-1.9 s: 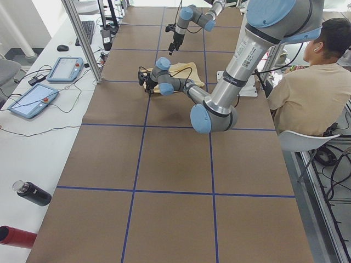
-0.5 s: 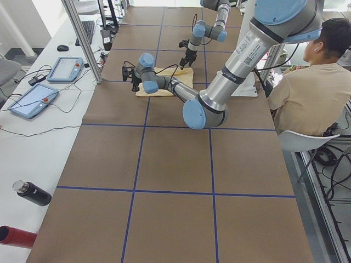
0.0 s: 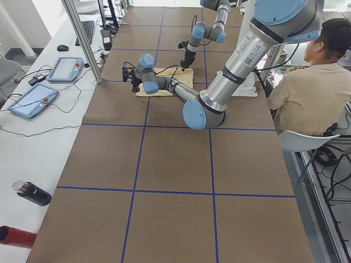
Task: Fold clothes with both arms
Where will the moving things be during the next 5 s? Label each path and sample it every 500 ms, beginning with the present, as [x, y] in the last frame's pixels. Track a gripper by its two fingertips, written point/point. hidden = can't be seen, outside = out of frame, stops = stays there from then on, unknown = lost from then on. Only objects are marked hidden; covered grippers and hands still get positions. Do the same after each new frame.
robot's left gripper: [133, 91]/[133, 84] [133, 91]/[133, 84] [138, 92]/[137, 85] [168, 93]/[165, 86] [187, 95]/[184, 89] [191, 93]/[188, 88] [193, 93]/[191, 89] [193, 91]/[192, 91] [198, 82]/[198, 82] [199, 72]/[199, 71] [172, 78]/[172, 78]
robot's right gripper: [183, 71]/[186, 69] [184, 71]/[185, 70] [185, 69]/[185, 69] [185, 67]/[185, 67] [185, 66]/[186, 66] [185, 66]/[186, 66] [186, 66]/[186, 66] [186, 66]/[186, 66] [189, 63]/[189, 63] [189, 55]/[189, 55] [163, 60]/[164, 60]

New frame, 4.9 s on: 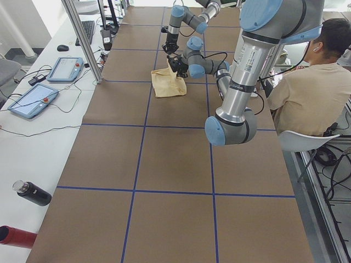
robot's left gripper: [179, 76]/[178, 76] [160, 87]/[160, 86] [148, 96]/[146, 89] [145, 95]/[142, 86] [138, 92]/[136, 83] [136, 93]/[134, 85] [136, 95]/[134, 86] [135, 95]/[134, 87] [134, 103]/[135, 94] [131, 120]/[135, 112] [128, 145]/[135, 136]
robot's right gripper: [169, 58]/[169, 58] [155, 65]/[156, 65] [141, 67]/[147, 64] [142, 63]/[151, 60] [163, 70]/[167, 68] [166, 76]/[166, 76] [152, 75]/[152, 75] [140, 65]/[140, 65] [141, 50]/[141, 50] [149, 32]/[151, 30] [163, 18]/[164, 13]

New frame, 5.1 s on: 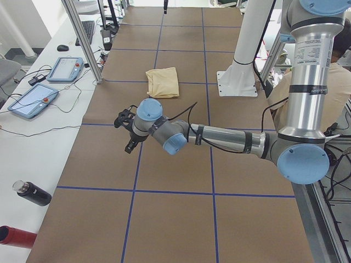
robot's left gripper: [130, 150]/[137, 140] [143, 153]/[151, 140] [150, 156]/[158, 140] [151, 157]/[159, 141] [150, 158]/[158, 141] [150, 156]/[158, 140] [152, 160]/[160, 144] [153, 164]/[160, 147] [153, 171]/[160, 154] stops
robot's right gripper: [166, 14]/[166, 10] [173, 11]/[173, 7] stops

